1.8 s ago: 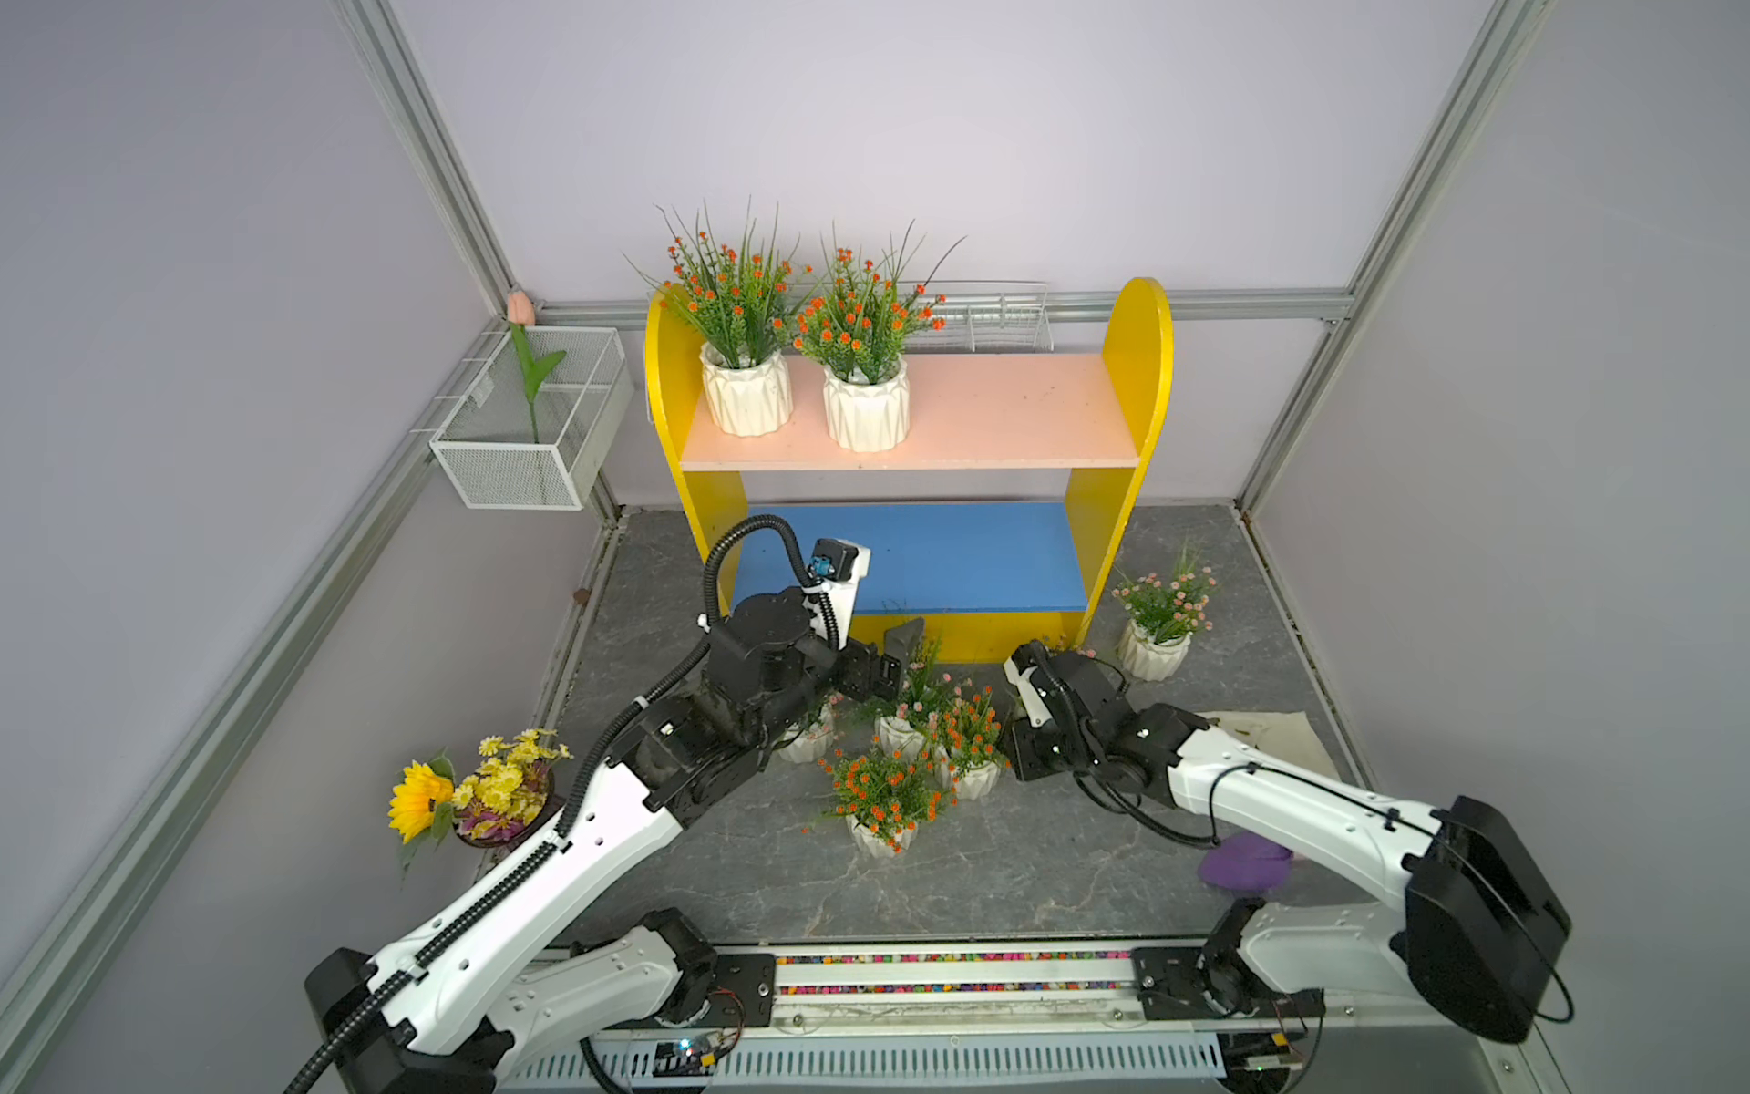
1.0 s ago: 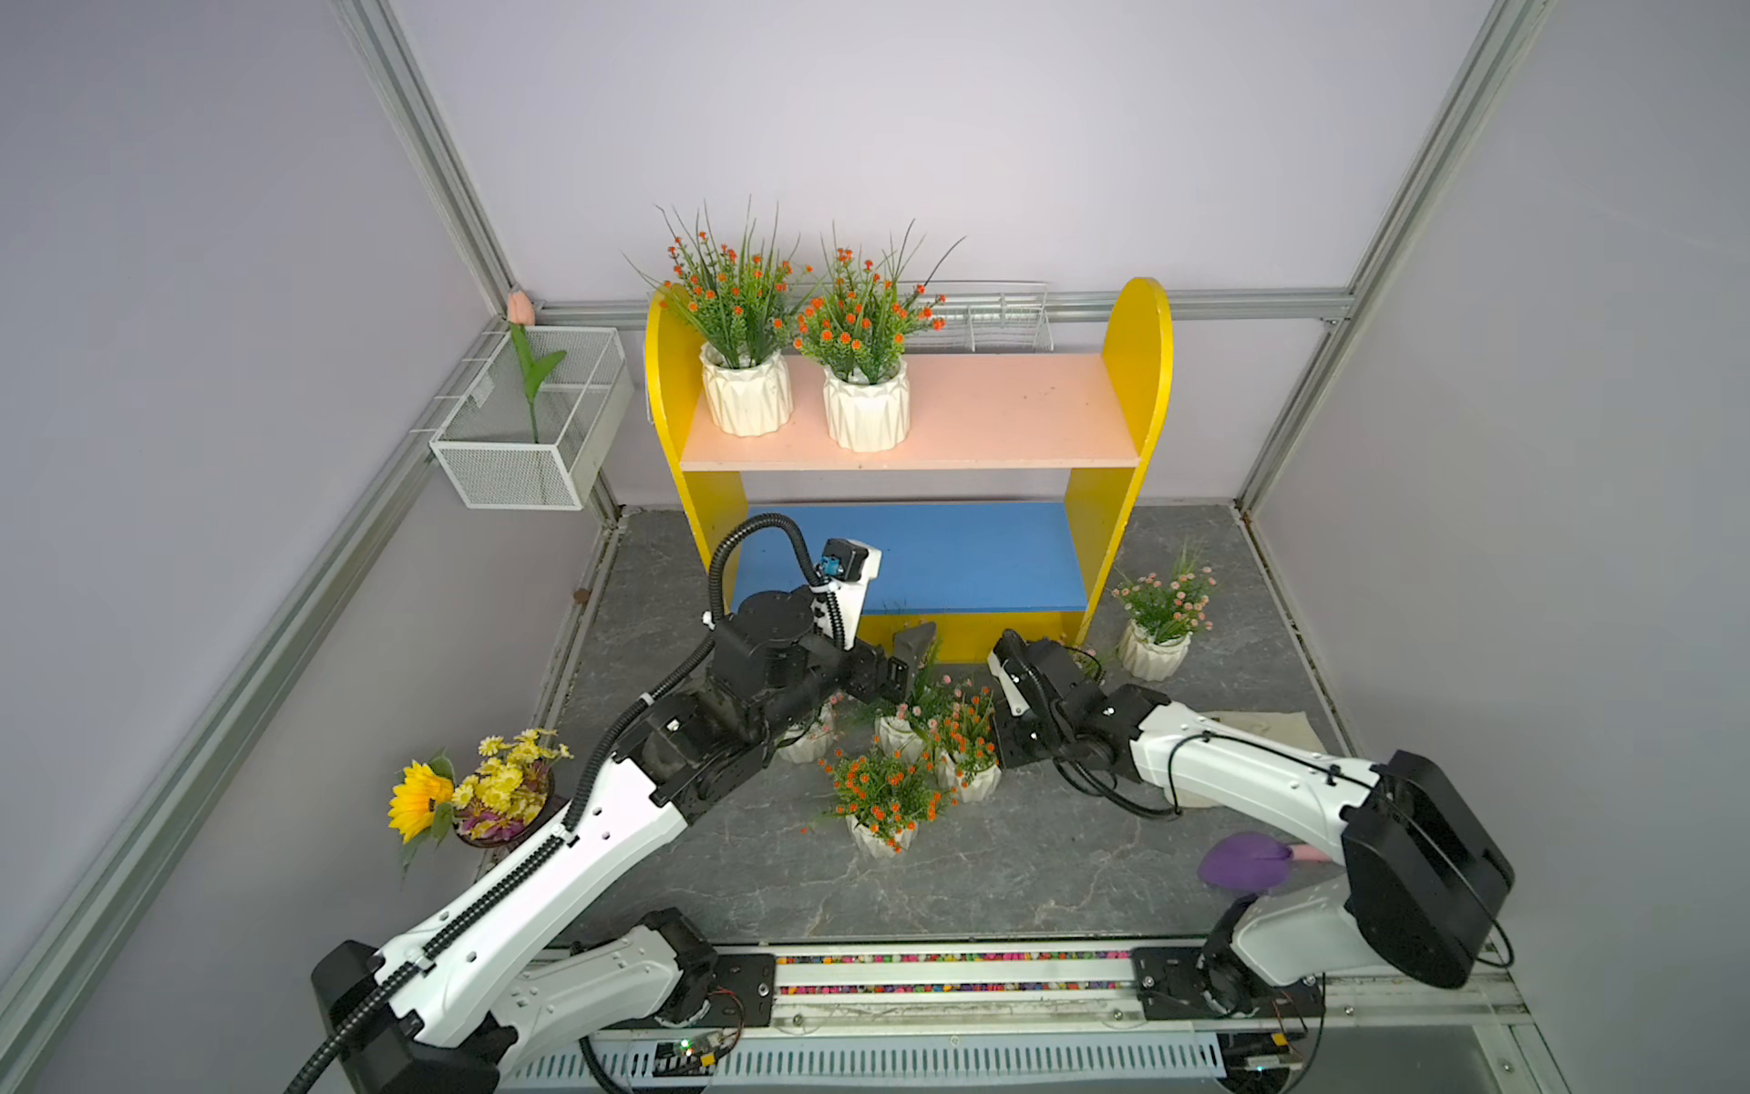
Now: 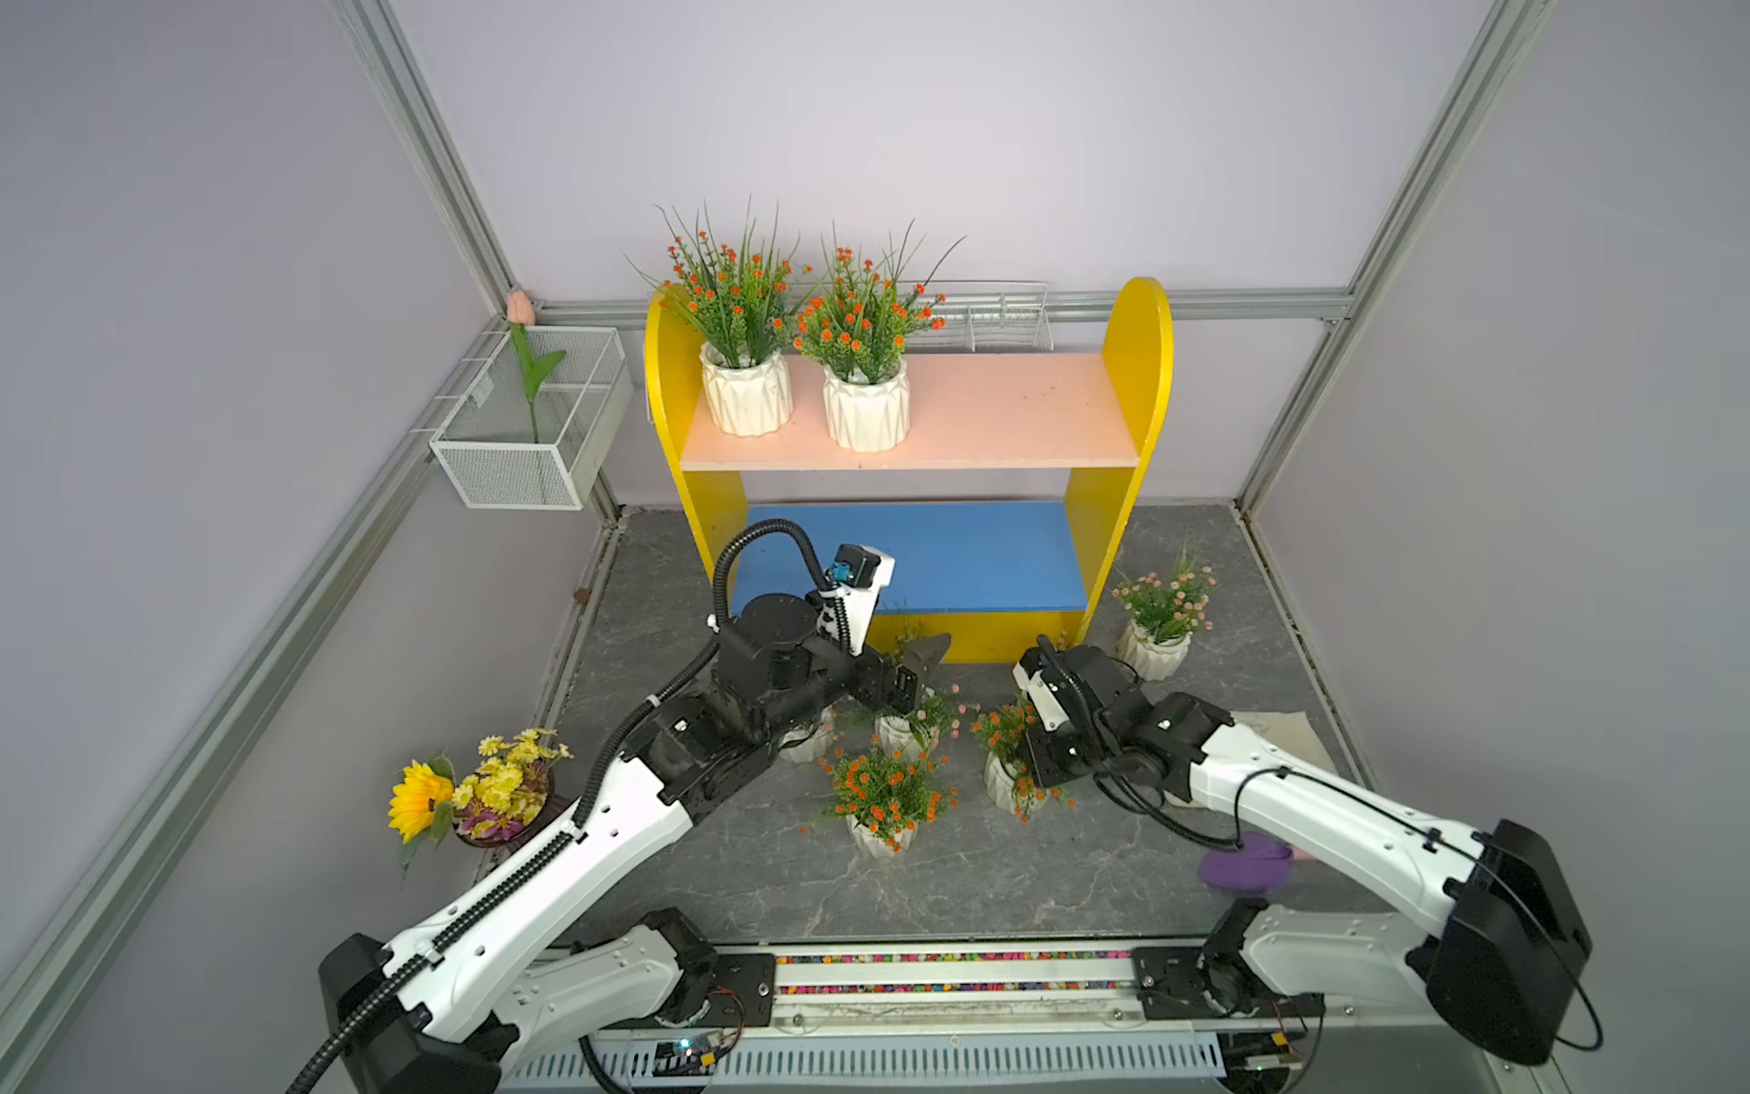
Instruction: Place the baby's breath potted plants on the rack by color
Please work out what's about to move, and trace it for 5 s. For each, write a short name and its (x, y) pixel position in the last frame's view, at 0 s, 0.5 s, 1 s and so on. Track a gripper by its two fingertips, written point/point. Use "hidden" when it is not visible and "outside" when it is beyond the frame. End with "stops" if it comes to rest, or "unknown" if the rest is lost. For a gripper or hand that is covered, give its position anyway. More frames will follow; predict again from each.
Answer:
orange-flowered plant in white pot: (1020, 758) (1020, 758) (1020, 758) (1020, 758) (1020, 758) (1017, 752) (1034, 755) (1055, 725) stops
robot's left gripper: (879, 600)/(946, 640) (884, 604)/(951, 643) (887, 606)/(953, 645) (890, 608)/(955, 646) (889, 610)/(954, 648) (885, 609)/(950, 647) (893, 615)/(957, 656) (968, 670)/(1019, 736) (1011, 705)/(1055, 778) (1033, 694)/(1077, 768) (1038, 701)/(1079, 770)
robot's right gripper: (1018, 754)/(1027, 751) (1065, 741)/(1084, 737) (1098, 768)/(1102, 768) (1064, 761)/(1082, 758) (1045, 756)/(1062, 754) (1044, 748)/(1050, 747) (1064, 748)/(1070, 747) (1082, 712)/(1087, 710) (1070, 718)/(1075, 716) stops

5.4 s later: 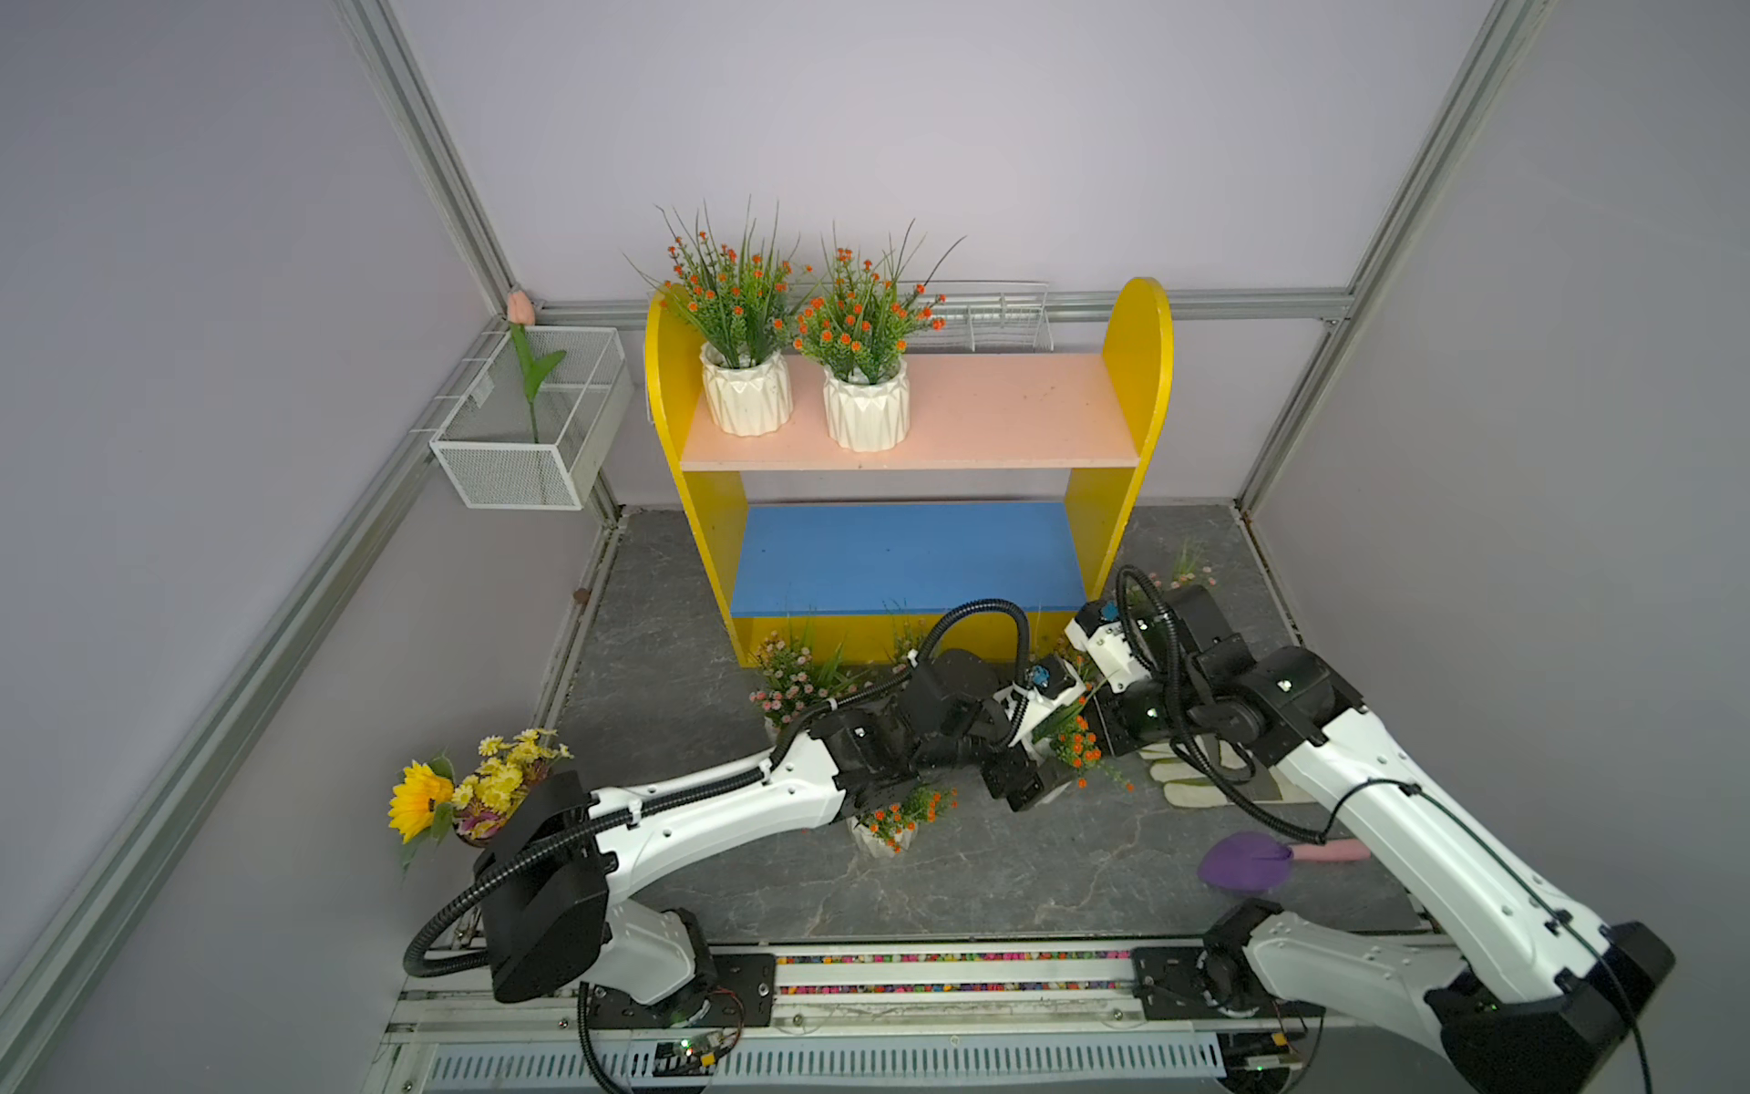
orange-flowered plant in white pot: (1058, 733) (1056, 740) (1059, 689) (1059, 581) (1037, 471) (1016, 400) (1001, 373) (960, 356) (937, 350) stops
orange-flowered plant in white pot: (867, 356) (867, 356) (867, 356) (867, 356) (867, 356) (867, 356) (867, 356) (841, 346) (824, 339) stops
robot's left gripper: (1043, 703)/(1081, 770) (1037, 710)/(1073, 774) (1033, 665)/(1077, 725) (1010, 544)/(1073, 591) (1001, 441)/(1074, 479) (967, 379)/(1043, 406) (946, 365)/(1022, 388) (904, 351)/(980, 370) (891, 344)/(964, 359) (901, 343)/(973, 358) (899, 345)/(981, 360)
robot's right gripper: (1067, 724)/(1072, 722) (1065, 710)/(1078, 706) (1123, 692)/(1148, 688) (1137, 711)/(1165, 708) stops

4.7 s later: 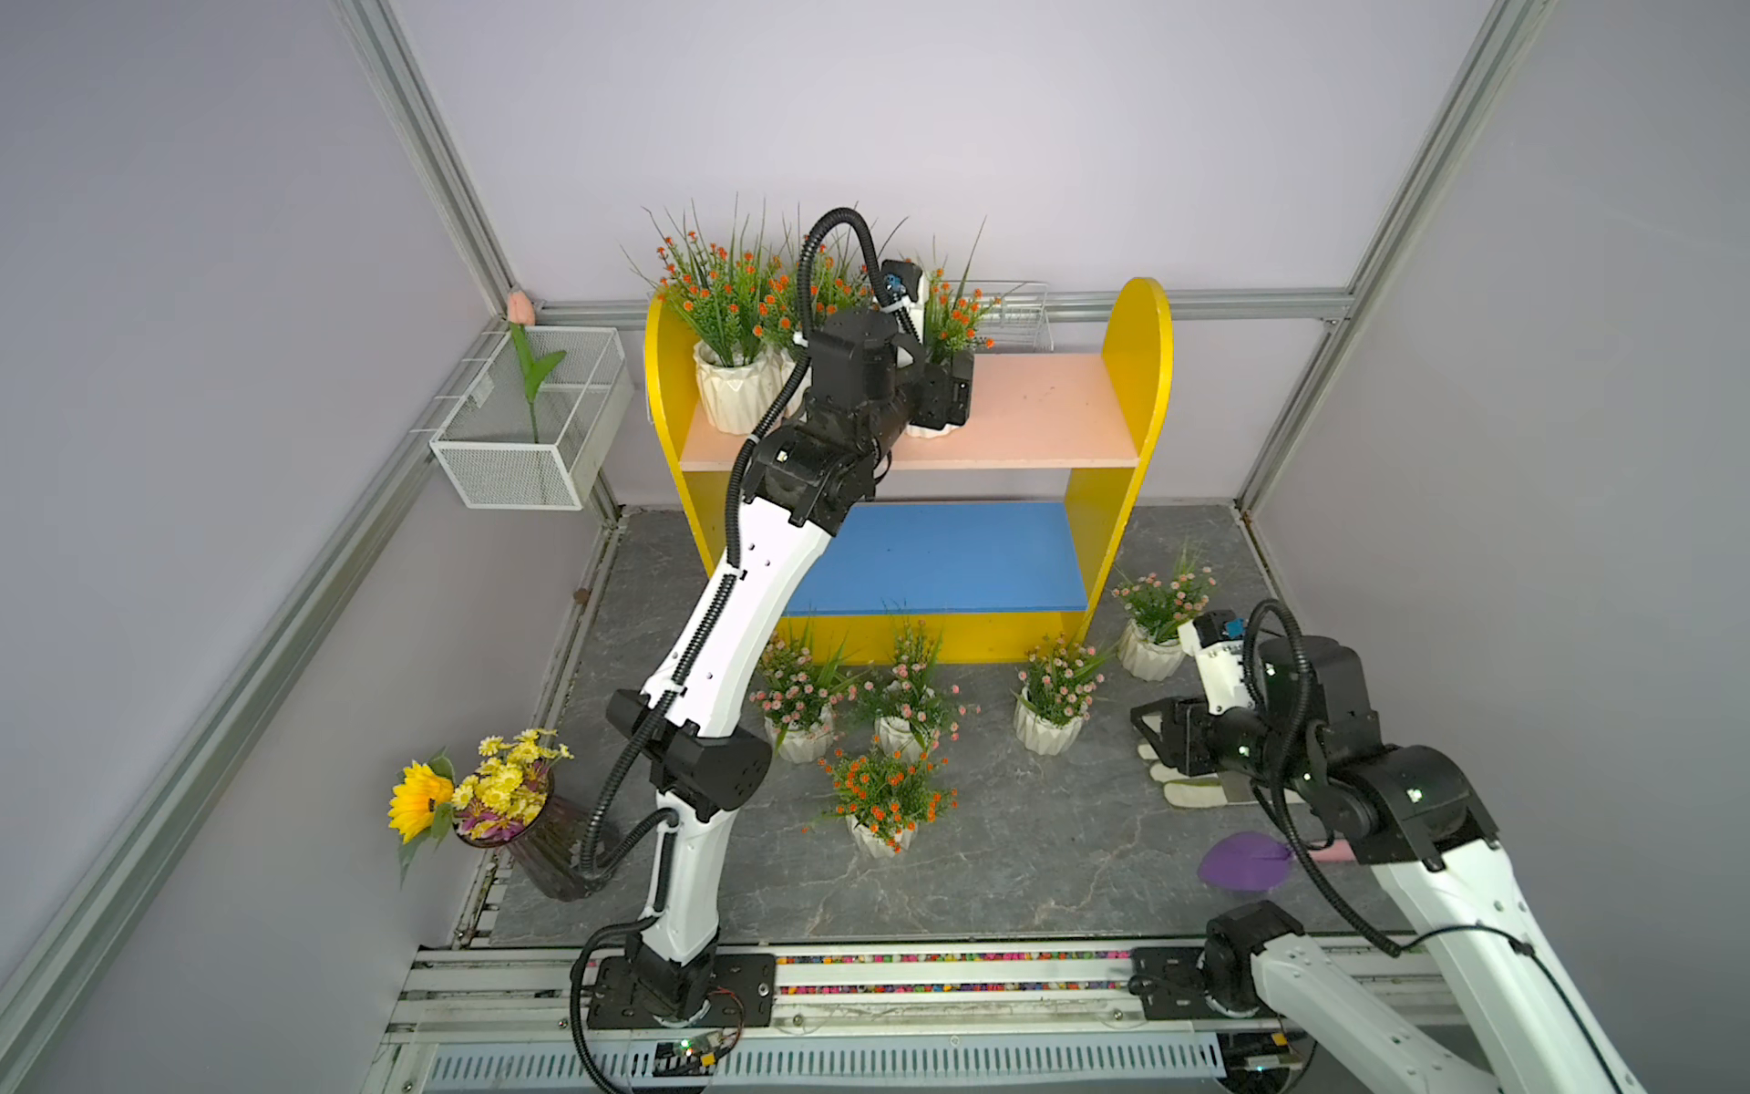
robot's left gripper: (898, 343)/(975, 358) (900, 345)/(985, 361) (895, 347)/(985, 363) (886, 385)/(977, 407) (858, 514)/(943, 549) (848, 611)/(922, 646) (812, 610)/(891, 642) (804, 616)/(884, 647) stops
robot's right gripper: (1133, 714)/(1166, 711) (1132, 715)/(1169, 711) (1133, 715)/(1170, 711) (1127, 717)/(1166, 711) (1063, 754)/(1096, 742) (986, 788)/(1010, 777) (933, 789)/(952, 780) (899, 789)/(914, 781) (891, 789)/(904, 782) stops

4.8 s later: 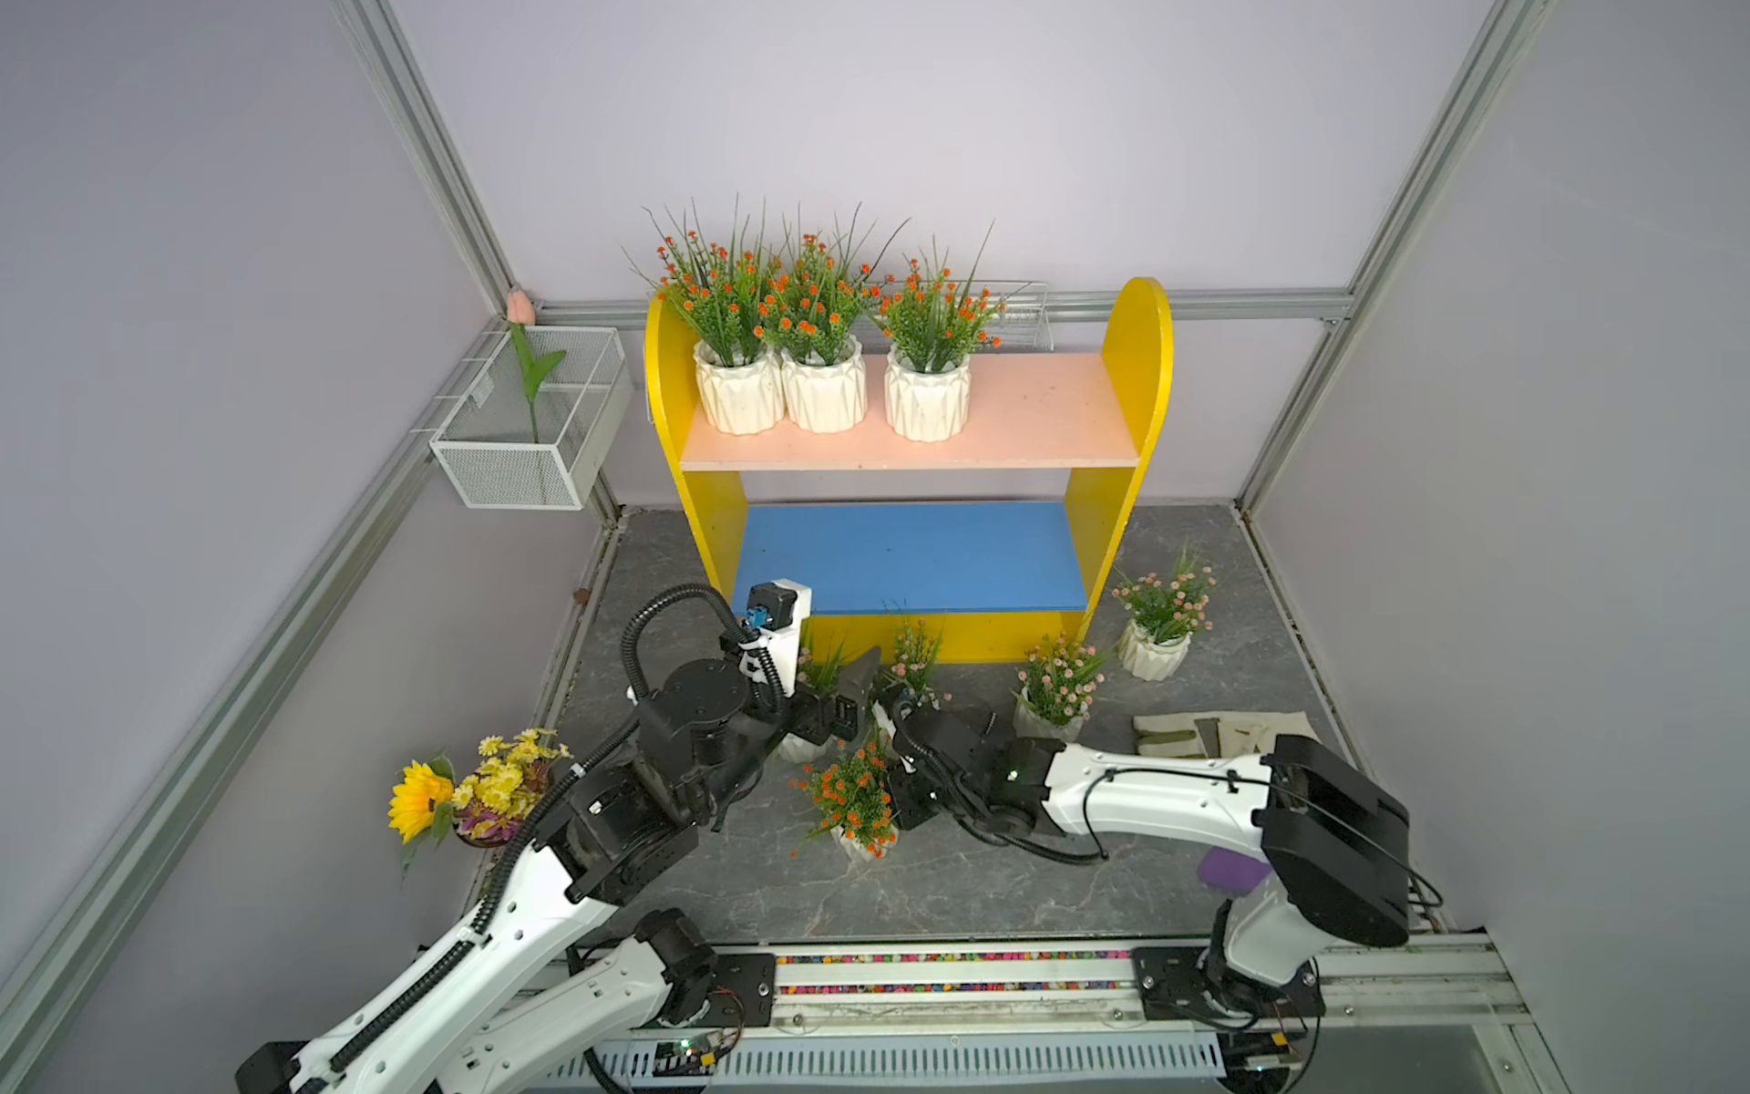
orange-flowered plant in white pot: (859, 801) (909, 807) (971, 810) (995, 807) (990, 801) (1031, 785) (1048, 761) stops
robot's left gripper: (795, 620)/(876, 651) (796, 620)/(876, 651) (826, 628)/(901, 663) (854, 667)/(920, 705) (853, 665)/(919, 703) (859, 685)/(921, 729) (920, 730)/(969, 792) (980, 738)/(1023, 809) (1014, 729)/(1055, 801) (1030, 733)/(1068, 803) (1036, 743)/(1072, 807)
robot's right gripper: (881, 785)/(887, 782) (927, 788)/(933, 785) (999, 793)/(1005, 790) (1024, 796)/(1032, 794) (1015, 790)/(1023, 788) (1066, 779)/(1074, 777) (1077, 745)/(1084, 743) (1064, 750)/(1071, 748) stops

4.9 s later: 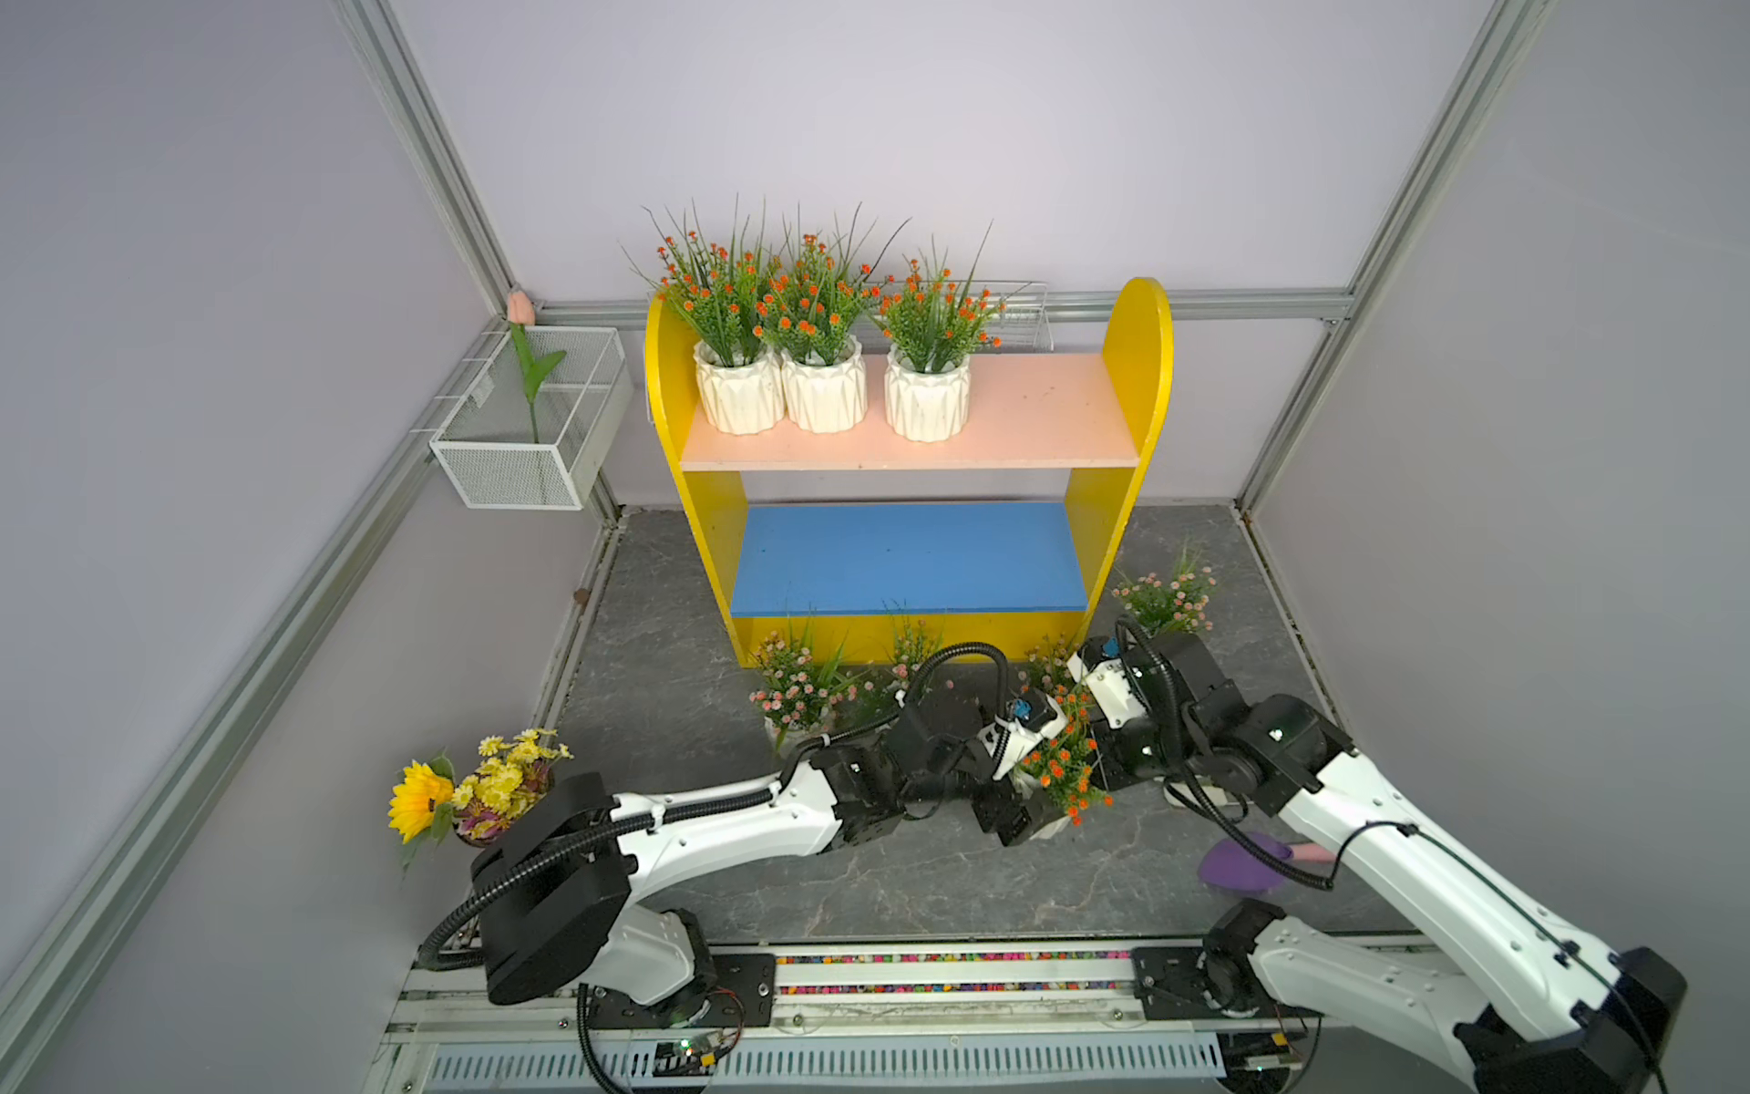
orange-flowered plant in white pot: (1053, 760) (1050, 749) (1048, 738) (1064, 631) (1081, 526) (1088, 463) (1081, 418) (1092, 400) (1086, 385) (1077, 374) (1070, 365)
robot's left gripper: (1036, 741)/(1072, 806) (1030, 750)/(1064, 811) (1012, 718)/(1051, 778) (1020, 601)/(1072, 659) (1046, 492)/(1106, 544) (1030, 448)/(1092, 495) (1028, 399)/(1096, 444) (1036, 382)/(1103, 427) (1032, 368)/(1100, 410) (1018, 351)/(1086, 389) (1018, 351)/(1087, 388)
robot's right gripper: (1062, 755)/(1069, 753) (1053, 743)/(1065, 739) (1100, 724)/(1116, 721) (1102, 765)/(1117, 765) (1081, 785)/(1095, 784) (1070, 788)/(1083, 787) stops

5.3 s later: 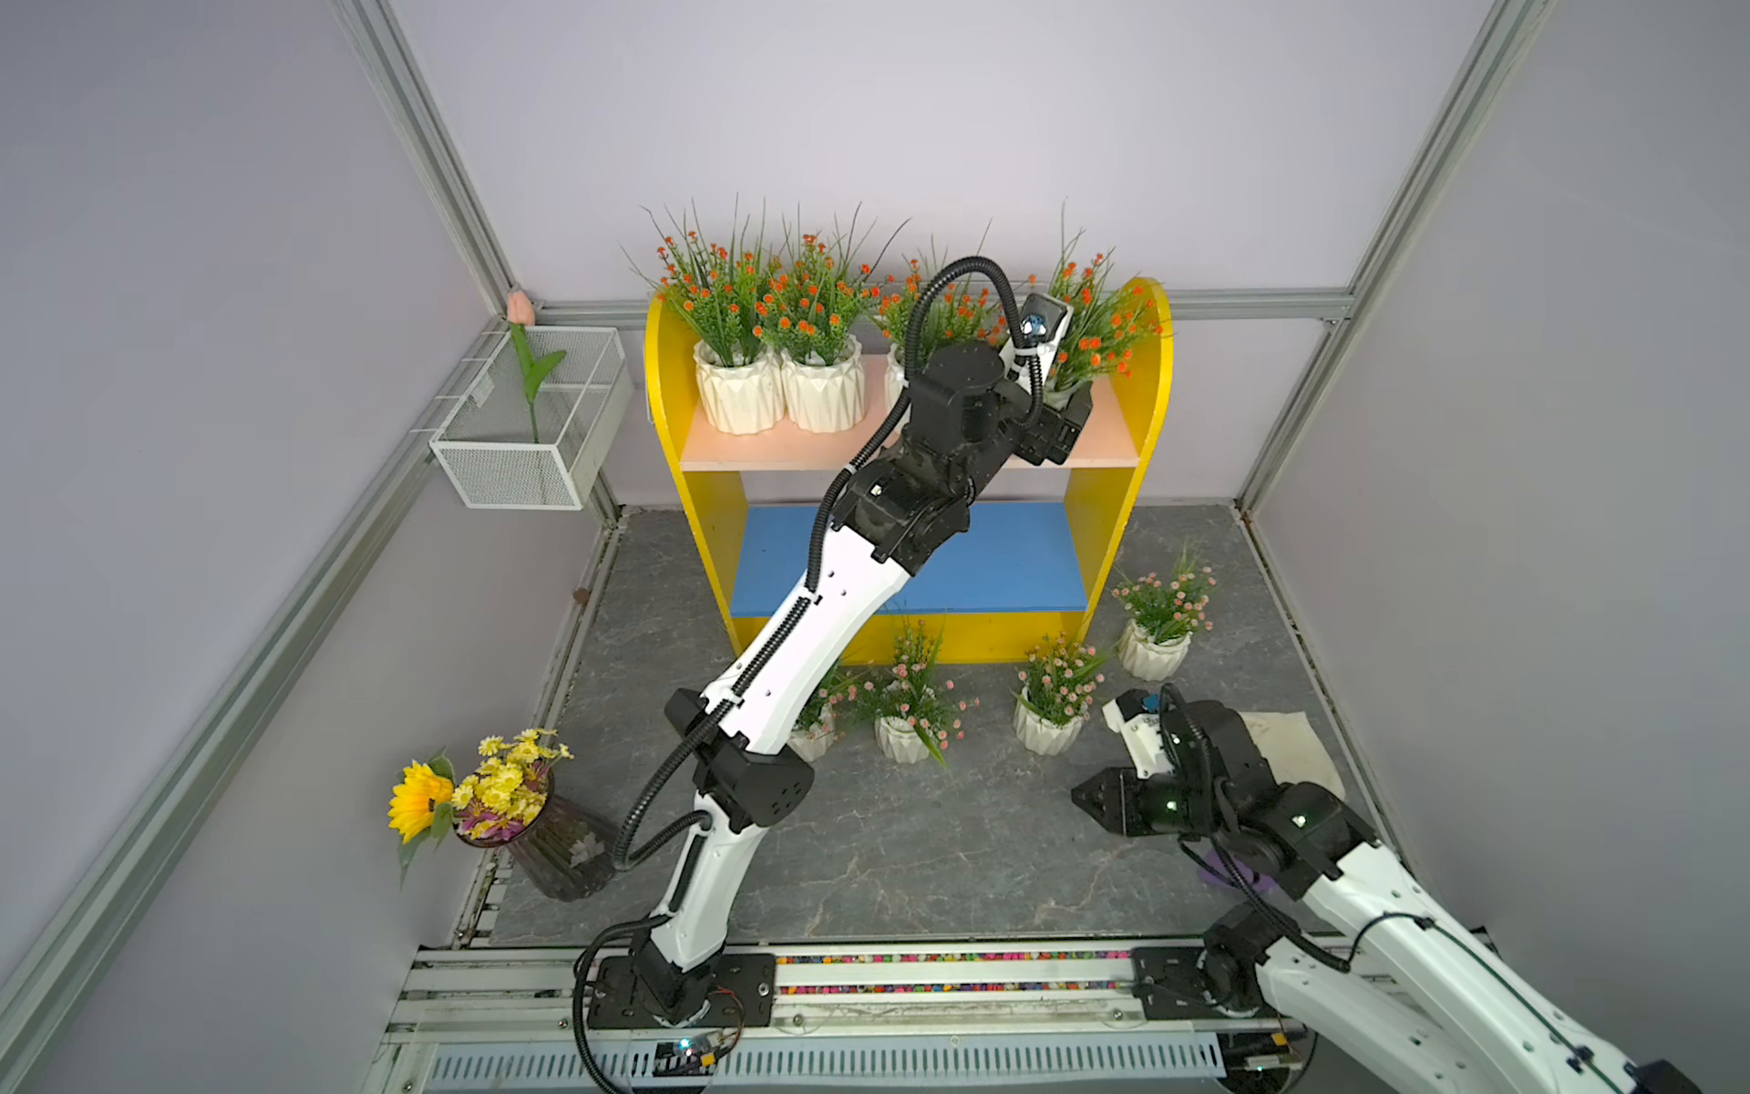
robot's left gripper: (1017, 347)/(1093, 388) (1016, 341)/(1094, 382) (1031, 352)/(1110, 397) (1012, 398)/(1094, 451) (896, 553)/(975, 598) (848, 624)/(926, 656) (783, 644)/(862, 658) (775, 650)/(854, 665) (763, 653)/(844, 668) (771, 657)/(851, 674) (792, 663)/(869, 685)
robot's right gripper: (1072, 795)/(1086, 795) (1073, 795)/(1087, 795) (1073, 794)/(1088, 793) (1078, 788)/(1096, 787) (1081, 753)/(1102, 752) (1052, 748)/(1072, 745) (975, 759)/(992, 754) (934, 715)/(950, 711) (922, 712)/(938, 708) (921, 699)/(930, 697) (939, 699)/(944, 698)

